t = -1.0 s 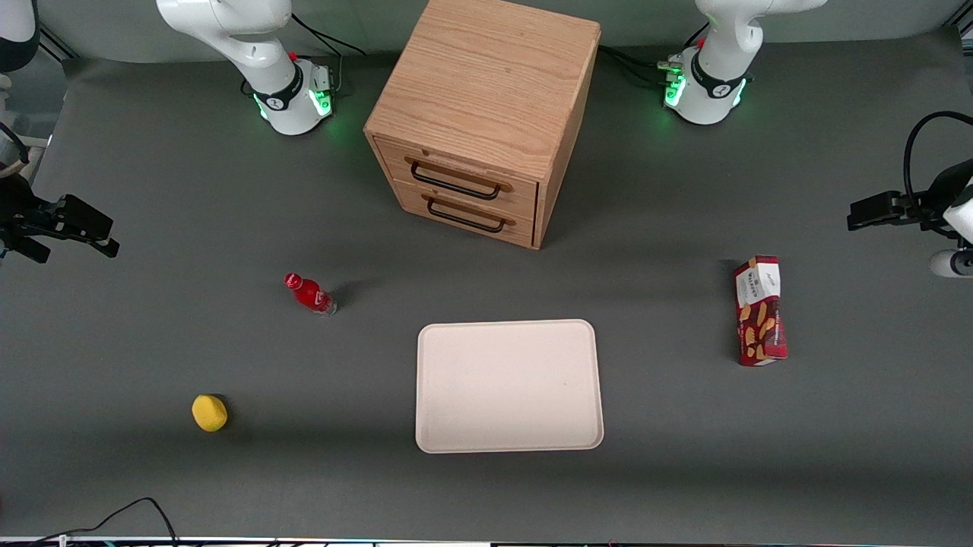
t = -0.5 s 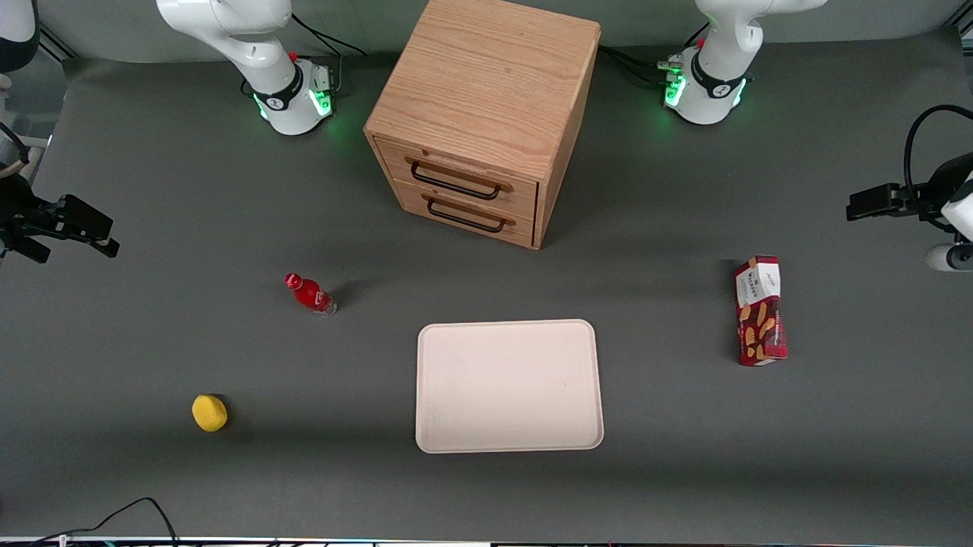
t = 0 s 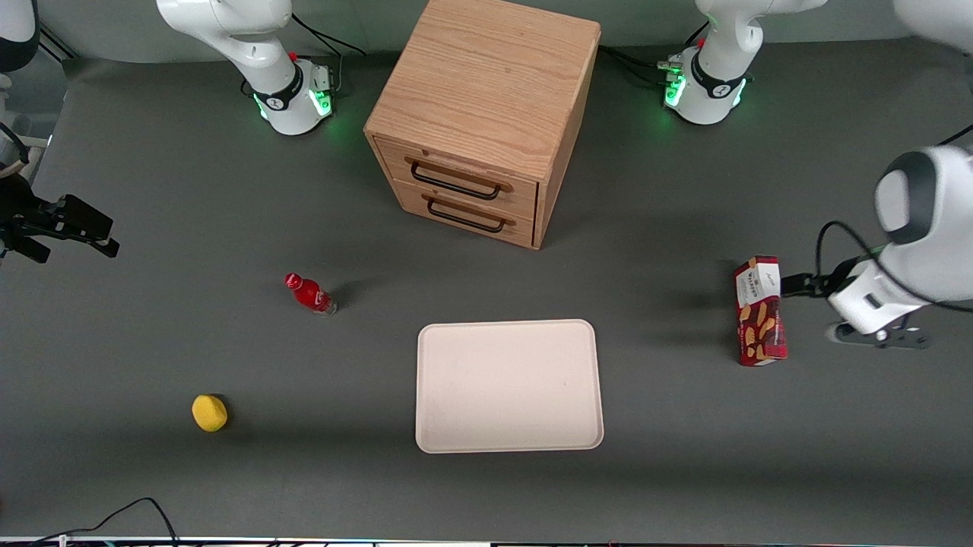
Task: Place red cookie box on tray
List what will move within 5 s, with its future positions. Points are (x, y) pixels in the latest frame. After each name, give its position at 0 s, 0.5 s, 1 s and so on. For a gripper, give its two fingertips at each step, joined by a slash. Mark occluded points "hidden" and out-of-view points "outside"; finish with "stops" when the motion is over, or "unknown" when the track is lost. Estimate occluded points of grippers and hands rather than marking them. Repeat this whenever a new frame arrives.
red cookie box: (760, 311) (760, 311) (766, 312) (816, 282) (731, 267) (613, 330) (586, 357) (586, 357) (588, 357) (586, 357) (580, 358)
right gripper: (769, 290)/(771, 281) (746, 310)/(748, 300) (751, 312)/(752, 302) (805, 288)/(808, 278) (719, 272)/(724, 262) (594, 332)/(602, 323) (566, 356)/(575, 348) stops

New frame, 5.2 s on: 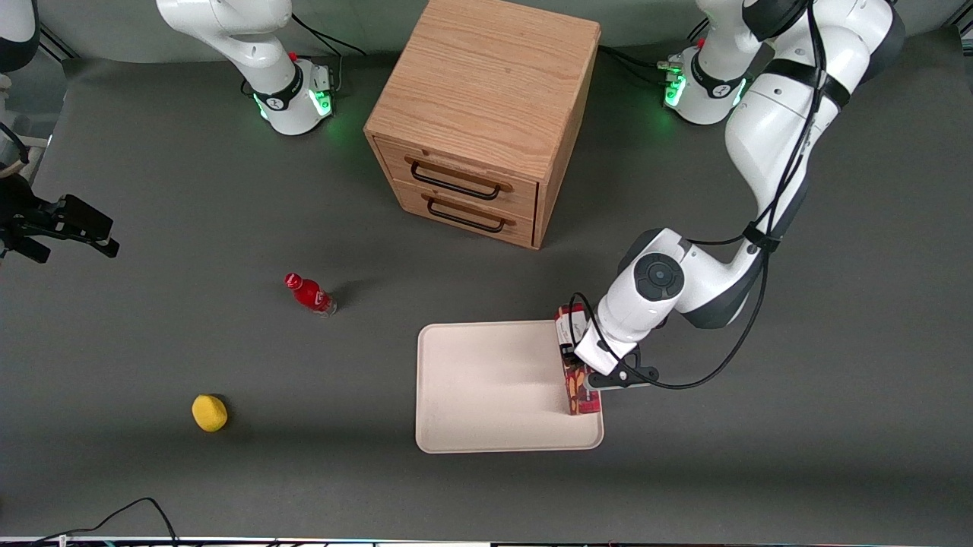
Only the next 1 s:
right gripper: (561, 354)/(573, 348) (663, 300)/(672, 289) (766, 247)/(772, 231)

